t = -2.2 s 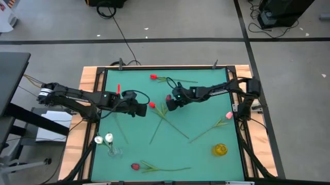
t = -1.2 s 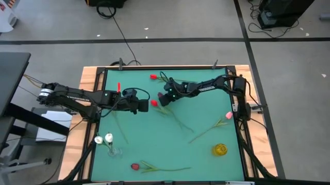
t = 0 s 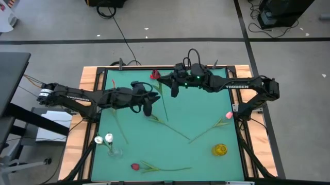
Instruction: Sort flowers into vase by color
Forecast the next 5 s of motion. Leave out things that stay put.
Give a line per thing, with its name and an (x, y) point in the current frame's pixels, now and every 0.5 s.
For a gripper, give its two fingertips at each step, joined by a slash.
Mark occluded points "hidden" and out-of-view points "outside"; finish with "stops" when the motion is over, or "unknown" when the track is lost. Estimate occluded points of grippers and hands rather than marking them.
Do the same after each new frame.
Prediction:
dark red tulip: (160, 92) (159, 92) (144, 96) (130, 99) (115, 105) (105, 117) (97, 121) (102, 130) (99, 132) (98, 138) (102, 145)
white tulip: (104, 144) (104, 144) (104, 144) (104, 144) (104, 144) (104, 144) (104, 144) (103, 144) (102, 147) (100, 151) (99, 152)
white tulip: (110, 143) (110, 143) (110, 143) (110, 143) (110, 143) (110, 143) (110, 143) (110, 143) (110, 146) (109, 151) (110, 151)
robot's left gripper: (158, 93)/(160, 96) (159, 90)/(161, 93) (158, 91)/(158, 91) (135, 95)/(135, 95) (116, 100)/(116, 100) (109, 124)/(109, 124) (102, 127)/(102, 127) (106, 134)/(106, 134) (103, 136)/(103, 136) (100, 139)/(100, 139) (105, 146)/(102, 147)
robot's right gripper: (157, 79)/(157, 79) (157, 78)/(157, 78) (157, 79)/(157, 77) (156, 83)/(158, 81) (159, 84)/(161, 83) (161, 90)/(163, 88) (161, 93)/(163, 92) (161, 95)/(164, 94) (161, 95)/(163, 94) (160, 95)/(161, 94) (158, 95)/(160, 94)

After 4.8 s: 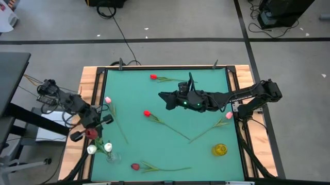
dark red tulip: (100, 143) (106, 147) stops
robot's left gripper: (102, 145)/(101, 145) (107, 145)/(100, 148) (105, 140)/(98, 145) (112, 107)/(110, 112) (111, 108)/(114, 110) (115, 108)/(119, 108) (121, 114)/(126, 114) (122, 117)/(127, 115) (154, 109)/(156, 110) (170, 117)/(169, 121) (159, 137)/(159, 141)
robot's right gripper: (159, 94)/(161, 93) (157, 95)/(159, 94) (157, 95)/(159, 94) (159, 95)/(162, 94) (164, 97)/(167, 96) (180, 100)/(184, 98) (184, 97)/(186, 94) (188, 102)/(190, 99) (186, 115)/(188, 112) (174, 117)/(174, 114) (171, 148)/(170, 142)

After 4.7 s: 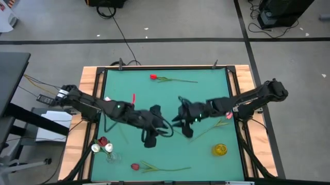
dark red tulip: (157, 168) (157, 168) (157, 168) (157, 168) (157, 168) (154, 160) (151, 141) (149, 123) (148, 106) (146, 96) (144, 93)
robot's left gripper: (167, 128)/(167, 132) (155, 139)/(155, 143) (147, 139)/(147, 143) (144, 134)/(144, 138) (145, 128)/(146, 132) (146, 127)/(146, 131) (141, 120)/(143, 123) (132, 101)/(134, 105) (132, 90)/(137, 97) (136, 90)/(139, 96) (137, 92)/(139, 98)
robot's right gripper: (172, 127)/(172, 122) (173, 156)/(172, 150) (166, 172)/(164, 165) (164, 173)/(162, 167) (162, 174)/(160, 168) (160, 166)/(160, 166) (154, 138)/(154, 137) (152, 110)/(152, 110) (139, 103)/(139, 103) (136, 100)/(136, 100) (135, 96)/(135, 96)

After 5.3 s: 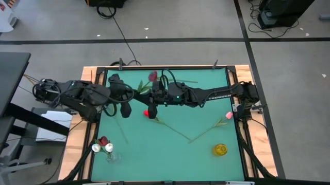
dark red tulip: (143, 88) (130, 79) (119, 101) (93, 117) (67, 135) (73, 140) (83, 145) (93, 150) (97, 150) (96, 150) (91, 151)
robot's left gripper: (139, 92)/(140, 93) (131, 83)/(131, 83) (119, 103)/(119, 104) (95, 126)/(95, 126) (70, 141)/(70, 141) (78, 146)/(78, 146) (85, 154)/(85, 154) (94, 154)/(92, 155) (98, 151)/(90, 155) (98, 150)/(90, 156) (103, 126)/(97, 133)
robot's right gripper: (135, 96)/(135, 96) (143, 91)/(143, 90) (149, 91)/(151, 89) (156, 93)/(158, 92) (162, 101)/(164, 101) (162, 102)/(164, 102) (161, 102)/(163, 102) (159, 103)/(161, 103) (158, 104)/(160, 103) (157, 108)/(160, 108) (154, 119)/(159, 116)

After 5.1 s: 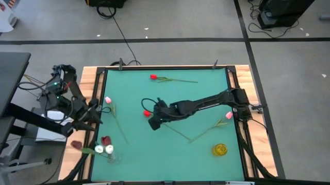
bright red tulip: (162, 123) (162, 123) (162, 123) (162, 119) (168, 109) (190, 109) (210, 119) (226, 127) (228, 129) (226, 134) (221, 138)
robot's left gripper: (103, 124)/(97, 131) (109, 101)/(107, 107) (119, 103)/(120, 108) (136, 100)/(138, 104) (139, 94)/(141, 98) (146, 94)/(149, 98) (146, 89)/(150, 93) (145, 86)/(149, 89) stops
robot's right gripper: (154, 119)/(159, 116) (156, 120)/(159, 116) (157, 123)/(159, 119) (158, 118)/(158, 118) (161, 99)/(161, 99) (197, 106)/(197, 106) (222, 121)/(222, 120) (225, 128)/(225, 128) (227, 127)/(227, 127) (225, 132)/(225, 132) (219, 138)/(219, 137)

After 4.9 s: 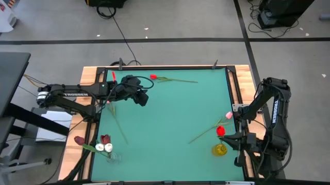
pink tulip: (214, 126) (214, 126) (214, 126) (214, 126) (214, 126) (214, 126) (214, 126) (214, 126) (214, 126) (215, 124) (205, 105)
robot's left gripper: (143, 87)/(147, 90) (142, 89)/(146, 92) (142, 89)/(145, 93) (142, 91)/(146, 95) (142, 94)/(146, 98) (143, 94)/(147, 98) (145, 94)/(147, 99) (142, 97)/(144, 102) stops
robot's right gripper: (220, 137)/(220, 137) (221, 141)/(221, 139) (235, 151)/(235, 146) (231, 127)/(235, 125) (223, 105)/(227, 105) (218, 99)/(223, 101) (210, 113)/(214, 114) (212, 126)/(216, 128) (215, 126)/(218, 128) (212, 126)/(214, 127) (202, 110)/(203, 110)

